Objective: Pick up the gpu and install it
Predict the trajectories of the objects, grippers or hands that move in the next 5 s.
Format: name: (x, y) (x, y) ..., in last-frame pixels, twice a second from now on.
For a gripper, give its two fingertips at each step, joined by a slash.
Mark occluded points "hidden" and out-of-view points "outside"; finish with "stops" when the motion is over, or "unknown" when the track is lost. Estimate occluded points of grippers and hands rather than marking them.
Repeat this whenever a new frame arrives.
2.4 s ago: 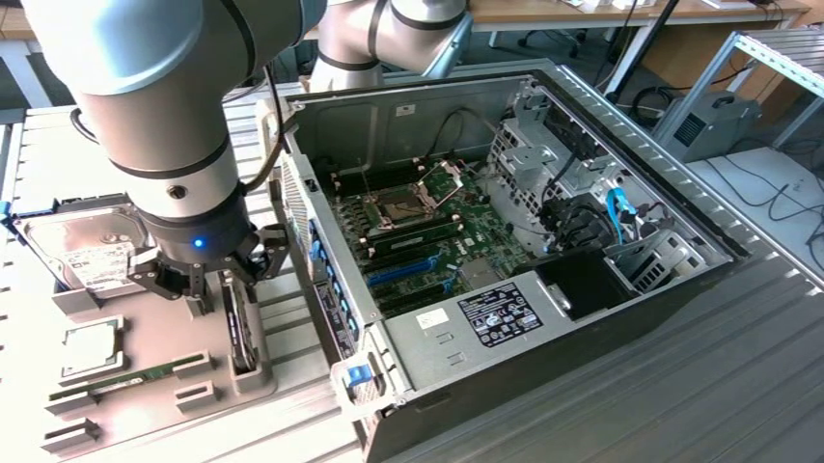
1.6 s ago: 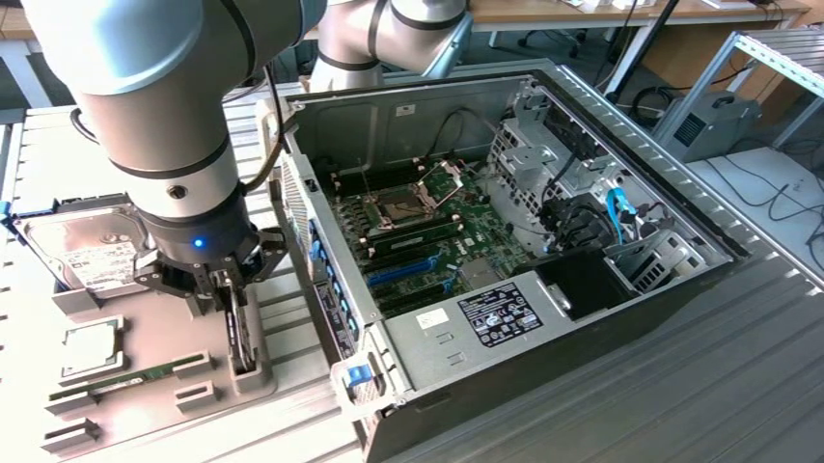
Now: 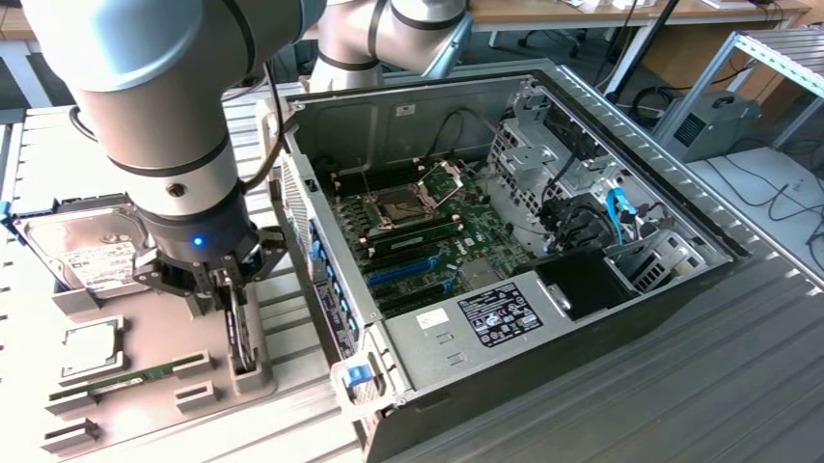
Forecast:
graphics card: (236, 314) (235, 312) (234, 310) (233, 308) (232, 306) (232, 305) (231, 303) (230, 302) stops
gripper: (242, 299)/(226, 303) (241, 297)/(226, 301) (241, 295)/(225, 299) (240, 294)/(224, 297) (240, 292)/(223, 296) (239, 290)/(223, 294) (239, 288)/(222, 292) (238, 286)/(221, 289) stops

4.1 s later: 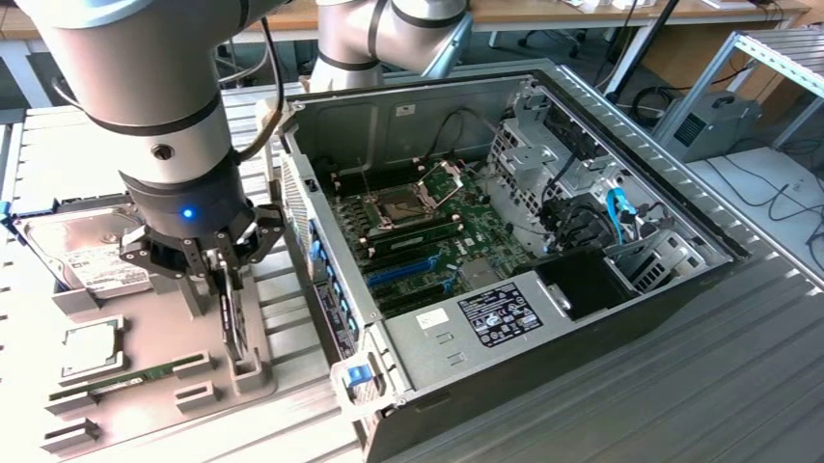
graphics card: (229, 300) (229, 298) (228, 296) (228, 295) (227, 293) (227, 291) (227, 290) (226, 288) stops
gripper: (237, 284)/(221, 288) (237, 282)/(220, 286) (236, 281)/(220, 285) (236, 279)/(219, 283) (236, 278)/(218, 281) (235, 276)/(218, 280) (235, 274)/(217, 278) (234, 272)/(217, 276) stops

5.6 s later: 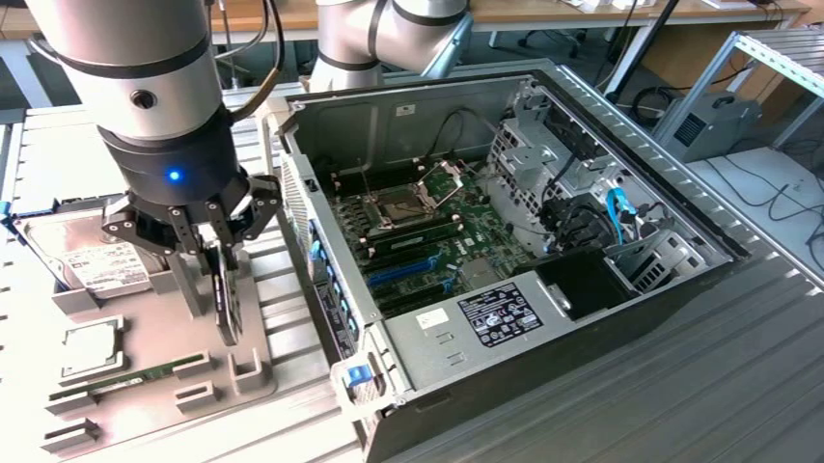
graphics card: (223, 280) (223, 279) (222, 277) (221, 274) (220, 273) (220, 271) (219, 269) (219, 266) (218, 264) stops
gripper: (232, 264)/(214, 268) (231, 262)/(213, 266) (231, 261)/(212, 264) (230, 258)/(212, 262) (229, 256)/(211, 260) (229, 254)/(210, 258) (228, 252)/(209, 256) (227, 250)/(209, 254) (227, 247)/(208, 251) stops

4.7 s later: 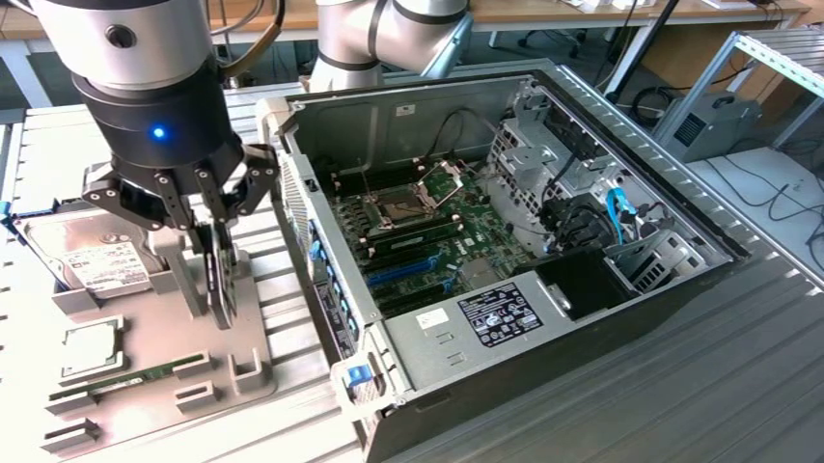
graphics card: (216, 260) (215, 257) (214, 254) (213, 251) (213, 250) (211, 246) (210, 241) (209, 237) (208, 233) (207, 230) (206, 226)
gripper: (226, 243)/(206, 247) (225, 240)/(205, 244) (224, 238)/(204, 242) (223, 236)/(204, 239) (223, 233)/(203, 237) (222, 231)/(202, 235) (219, 222)/(199, 225) (217, 215)/(196, 219) (216, 212)/(195, 216) stops

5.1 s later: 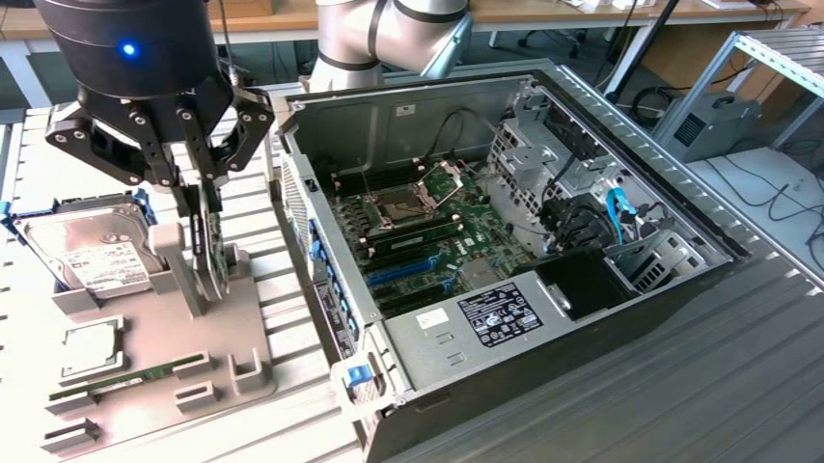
graphics card: (206, 225) (205, 223) (204, 220) (203, 217) (202, 215) (200, 211) (199, 208) (199, 204) (198, 202) stops
gripper: (215, 206)/(193, 210) (214, 203)/(192, 207) (213, 201)/(191, 204) (212, 197)/(190, 201) (211, 194)/(189, 197) (210, 191)/(188, 194) (209, 187)/(186, 191) (208, 184)/(185, 187) (207, 181)/(184, 184) (206, 176)/(182, 179) (205, 173)/(181, 176)

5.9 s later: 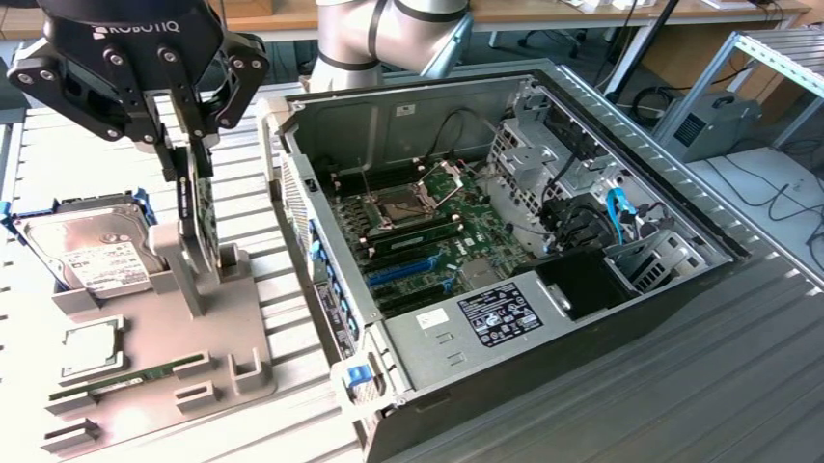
graphics card: (194, 193) (201, 191) (209, 189) (216, 187) (223, 186) (230, 184) (237, 182) (243, 180) (250, 178) (260, 176) (269, 174)
gripper: (204, 171)/(181, 175) (207, 171)/(184, 174) (216, 169)/(193, 173) (222, 168)/(199, 172) (230, 167)/(208, 170) (238, 165)/(216, 169) (244, 164)/(222, 167) (251, 163)/(229, 166) (257, 162)/(235, 165) (268, 160)/(247, 163) (277, 158)/(256, 161)

